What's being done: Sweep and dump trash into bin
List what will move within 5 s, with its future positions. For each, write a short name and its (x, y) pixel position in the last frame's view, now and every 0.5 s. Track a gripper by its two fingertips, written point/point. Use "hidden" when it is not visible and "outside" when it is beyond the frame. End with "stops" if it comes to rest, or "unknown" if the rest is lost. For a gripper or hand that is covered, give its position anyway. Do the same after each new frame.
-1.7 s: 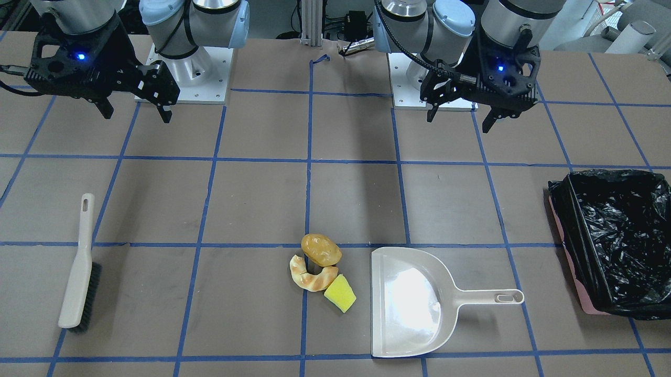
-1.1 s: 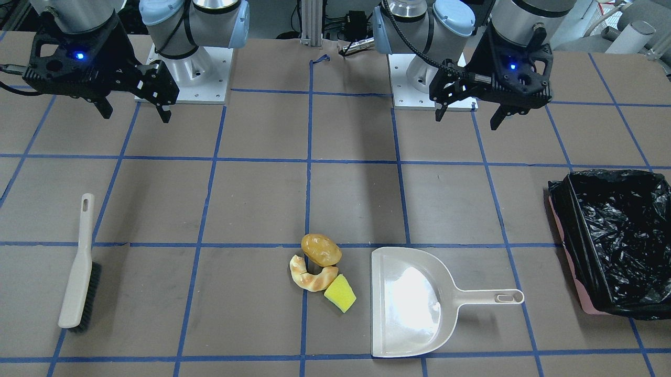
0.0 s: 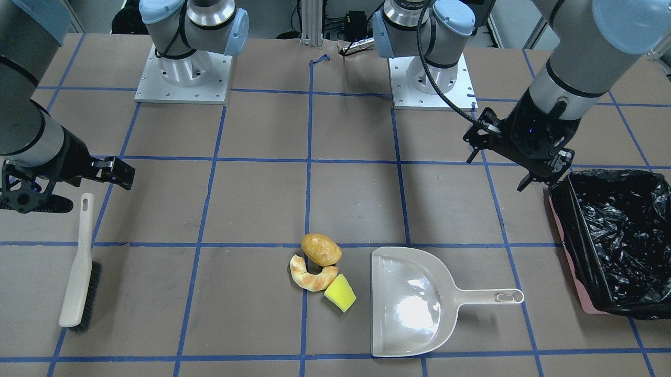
white hand brush: (80, 272) (80, 272) (80, 272) (80, 272) (86, 271) (85, 268) (100, 258) (122, 246) (151, 236) (187, 228) (223, 220)
robot's left gripper: (515, 188)/(469, 163) (516, 236)/(483, 198) (504, 278)/(487, 235) (482, 296)/(473, 252) (478, 303)/(471, 259) (479, 321)/(472, 277) (471, 325)/(465, 282) (466, 324)/(461, 284) (461, 320)/(457, 289) (457, 311)/(456, 298) (455, 305)/(455, 301)
robot's right gripper: (130, 185)/(83, 182) (98, 210)/(52, 213) (103, 215)/(61, 220) (108, 213)/(70, 220) (102, 216)/(84, 219) (97, 216)/(85, 218) (114, 201)/(102, 201) (139, 190)/(127, 189) (185, 181)/(174, 178) (226, 177)/(215, 173) (261, 167)/(251, 162)

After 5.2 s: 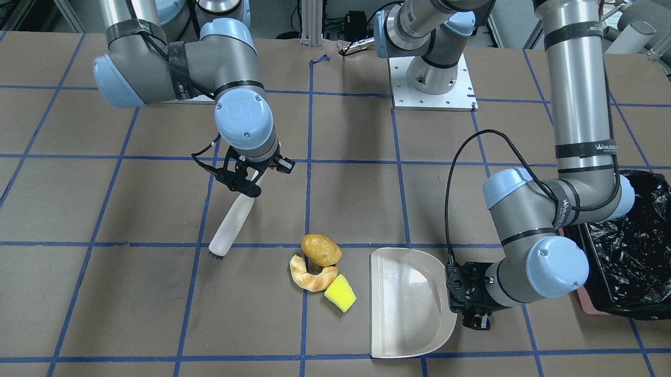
white hand brush: (235, 218) (259, 220) (279, 225) (288, 239) (298, 253) (307, 260) (316, 266) (325, 273) (337, 282) (353, 282) (370, 281)
brown potato: (321, 249) (321, 249) (323, 250) (328, 253) (333, 255) (340, 260) (347, 266) (355, 272) (363, 280) (378, 278) (394, 275)
curved croissant: (312, 276) (312, 276) (314, 277) (317, 280) (320, 283) (329, 290) (338, 298) (347, 306) (361, 316) (378, 314) (395, 309)
yellow sponge piece: (340, 293) (340, 293) (340, 294) (343, 297) (346, 300) (355, 306) (366, 313) (377, 320) (389, 334) (404, 334) (419, 332)
robot's right gripper: (272, 165)/(262, 160) (306, 169)/(297, 164) (322, 175)/(313, 170) (330, 188)/(321, 183) (337, 200)/(328, 195) (345, 205)/(335, 200) (351, 211)/(341, 207) (356, 214)/(346, 211) (365, 222)/(355, 219) (372, 223)/(361, 221) (381, 217)/(370, 216)

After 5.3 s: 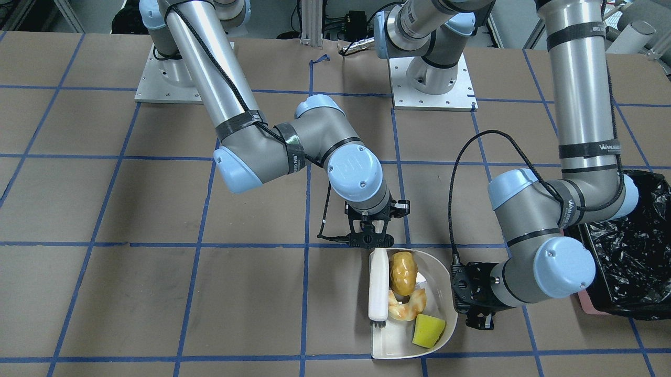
white hand brush: (380, 281) (390, 281) (369, 284) (310, 277) (242, 267) (174, 257) (113, 268) (79, 278) stops
white dustpan: (420, 302) (422, 303) (422, 303) (425, 304) (429, 305) (433, 306) (458, 289) (505, 266) (582, 239) (639, 218) (659, 206)
brown potato: (404, 273) (412, 275) (406, 274) (407, 274) (409, 274) (412, 274) (436, 255) (481, 231) (557, 207) (615, 189) (642, 183)
curved croissant: (406, 307) (414, 308) (404, 308) (404, 309) (408, 311) (412, 312) (438, 295) (486, 271) (567, 245) (628, 225) (653, 218)
yellow sponge piece: (428, 331) (432, 332) (429, 331) (433, 332) (439, 333) (444, 334) (472, 317) (523, 293) (606, 262) (659, 242) hidden
robot's left gripper: (457, 305)/(456, 301) (455, 305)/(455, 301) (454, 305)/(453, 301) (455, 305)/(454, 301) (453, 306)/(453, 302) (460, 303)/(459, 299) (472, 289)/(471, 285) (526, 263)/(524, 258) (605, 238)/(602, 234) outside outside
robot's right gripper: (388, 216)/(377, 216) (398, 217)/(387, 218) (383, 218)/(372, 217) (343, 219)/(332, 217) (280, 212)/(268, 210) (198, 201)/(186, 200) (126, 202)/(114, 202) (99, 223)/(87, 223) (93, 224)/(81, 224) (94, 222)/(82, 222) (99, 223)/(76, 224)

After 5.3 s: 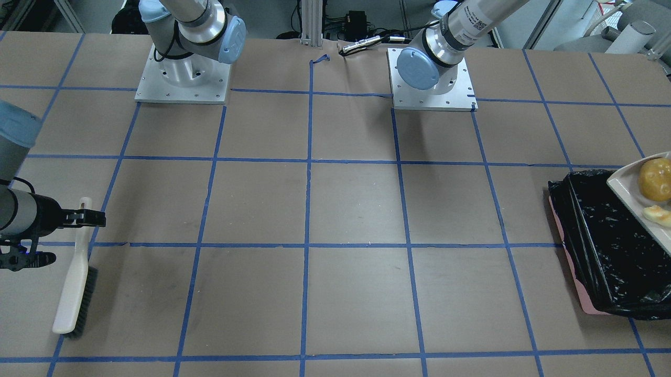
white dustpan: (670, 199) (670, 192) (670, 185) (670, 183) (648, 192) (585, 221) (523, 251) (477, 279) (434, 307) stops
brown potato: (657, 179) (622, 188) (589, 197) (593, 200) (596, 202) (596, 202) (596, 202) hidden hidden hidden hidden
curved croissant: (668, 214) (654, 204) (639, 196) (616, 223) (601, 240) hidden hidden hidden hidden hidden hidden
yellow sponge piece: hidden hidden (669, 213) (633, 215) (610, 217) hidden hidden hidden (610, 217) stops
robot's left gripper: outside outside outside outside outside (663, 222)/(661, 218) (568, 251)/(566, 247) (503, 274)/(502, 269) (468, 305)/(467, 301) (462, 311)/(461, 307) (467, 306)/(467, 301)
robot's right gripper: (104, 223)/(65, 224) (96, 224)/(54, 224) (74, 193)/(25, 193) (73, 152)/(20, 152) (128, 137)/(74, 135) (157, 120)/(99, 118) (167, 124)/(110, 122) (163, 131)/(104, 129) (162, 138)/(103, 136) (166, 137)/(109, 136) (170, 137)/(114, 136)

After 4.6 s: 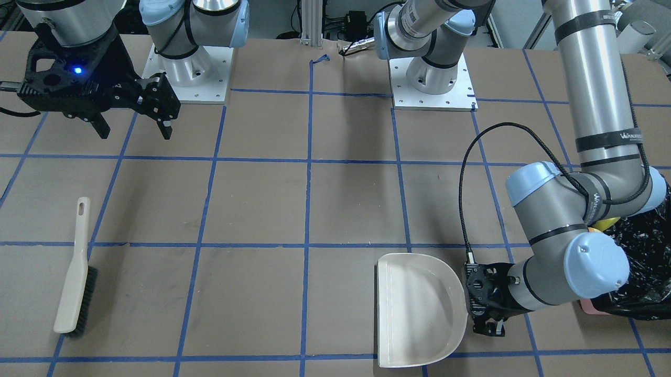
robot's left gripper: (462, 311)/(461, 306) (470, 305)/(469, 301) (468, 300)/(468, 296) (464, 300)/(463, 296) (462, 302)/(461, 297) (463, 314)/(459, 284) (473, 319)/(465, 276) (474, 318)/(466, 273) (472, 315)/(460, 269) (457, 288)/(436, 242) (466, 259)/(428, 221)

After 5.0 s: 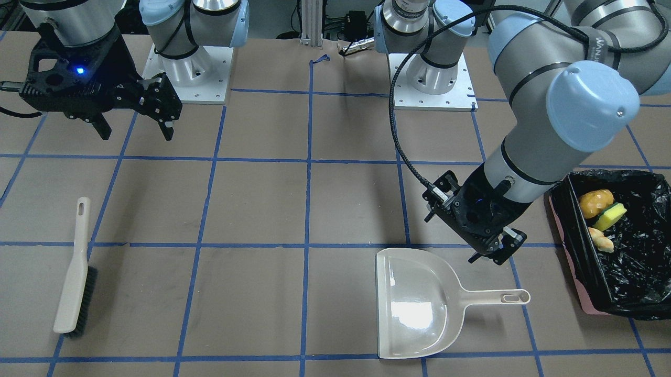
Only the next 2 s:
robot's left gripper: (467, 258)/(428, 220) (475, 213)/(425, 189) (481, 170)/(429, 155) (487, 160)/(436, 148) (489, 158)/(437, 146)

